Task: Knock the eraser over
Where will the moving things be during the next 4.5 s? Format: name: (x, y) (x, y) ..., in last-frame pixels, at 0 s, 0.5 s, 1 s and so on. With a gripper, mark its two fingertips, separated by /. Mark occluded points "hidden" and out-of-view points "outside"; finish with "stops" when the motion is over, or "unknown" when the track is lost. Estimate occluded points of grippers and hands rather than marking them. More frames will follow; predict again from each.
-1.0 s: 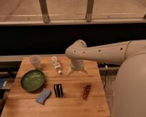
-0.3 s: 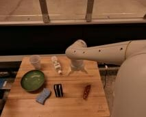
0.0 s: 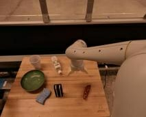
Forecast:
black and white striped eraser: (58, 91) (58, 91) (58, 91) (58, 91) (58, 91) (58, 91) (58, 90) (55, 87) (58, 83) (58, 83)
robot's right gripper: (69, 75)/(85, 72) (69, 75)/(85, 72) (69, 75)/(85, 72) (69, 75)/(85, 72) (68, 80)/(84, 76) (68, 87)/(84, 83) (66, 94)/(83, 89) (59, 93)/(75, 87) (58, 82)/(73, 76) (70, 72)/(86, 70)

